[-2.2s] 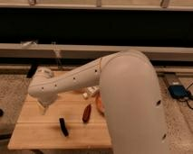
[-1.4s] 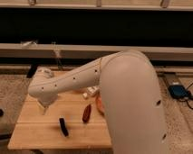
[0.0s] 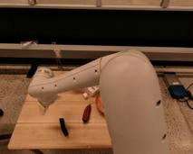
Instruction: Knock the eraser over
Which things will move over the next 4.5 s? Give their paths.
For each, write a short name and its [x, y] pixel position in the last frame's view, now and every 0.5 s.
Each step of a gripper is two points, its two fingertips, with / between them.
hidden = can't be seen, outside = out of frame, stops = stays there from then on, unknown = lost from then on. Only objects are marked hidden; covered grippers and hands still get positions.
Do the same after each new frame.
robot's right gripper: [42, 114]/[58, 98] [42, 114]/[58, 98] [42, 114]/[58, 98] [43, 114]/[59, 97] [47, 117]/[63, 99] [49, 123]/[66, 105] [52, 128]/[69, 110] [54, 130]/[71, 113] [57, 130]/[75, 113] [61, 127]/[79, 111]

